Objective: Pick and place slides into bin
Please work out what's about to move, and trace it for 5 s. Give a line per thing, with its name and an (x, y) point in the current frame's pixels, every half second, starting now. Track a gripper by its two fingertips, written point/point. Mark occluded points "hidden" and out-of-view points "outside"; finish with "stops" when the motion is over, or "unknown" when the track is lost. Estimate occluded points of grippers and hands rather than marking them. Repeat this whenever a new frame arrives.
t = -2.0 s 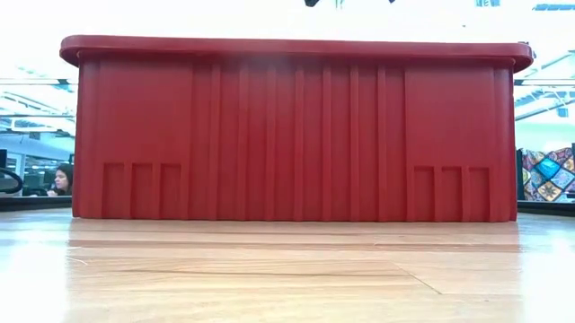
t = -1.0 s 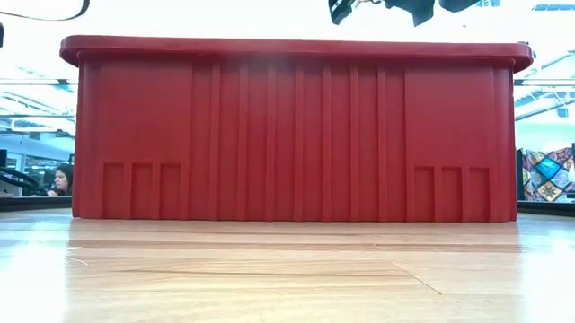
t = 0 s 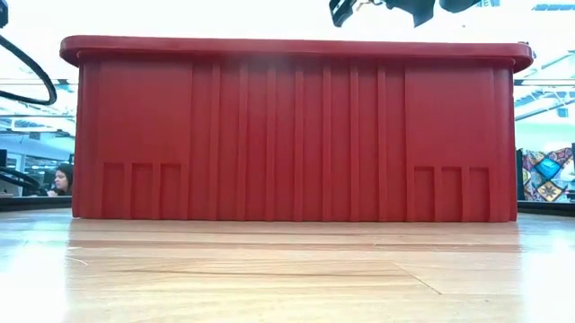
robot's left gripper: outside outside outside outside outside outside (234, 91)/(234, 91) (234, 121)/(234, 121) (242, 122)/(242, 122) (248, 144)/(248, 143) (252, 138)/(252, 138)

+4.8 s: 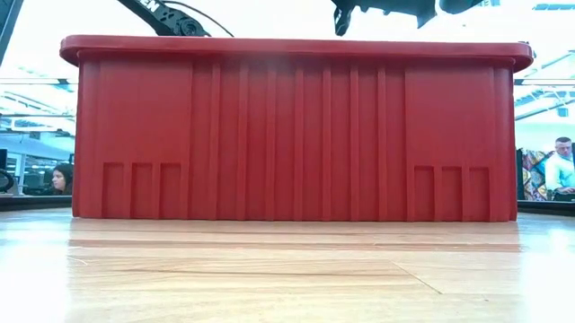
robot's left gripper: (252, 141)/(252, 141) (252, 139)/(252, 138) (248, 145)/(256, 130) (248, 145)/(259, 122) (251, 113)/(260, 91) (252, 53)/(248, 29) outside outside outside outside outside

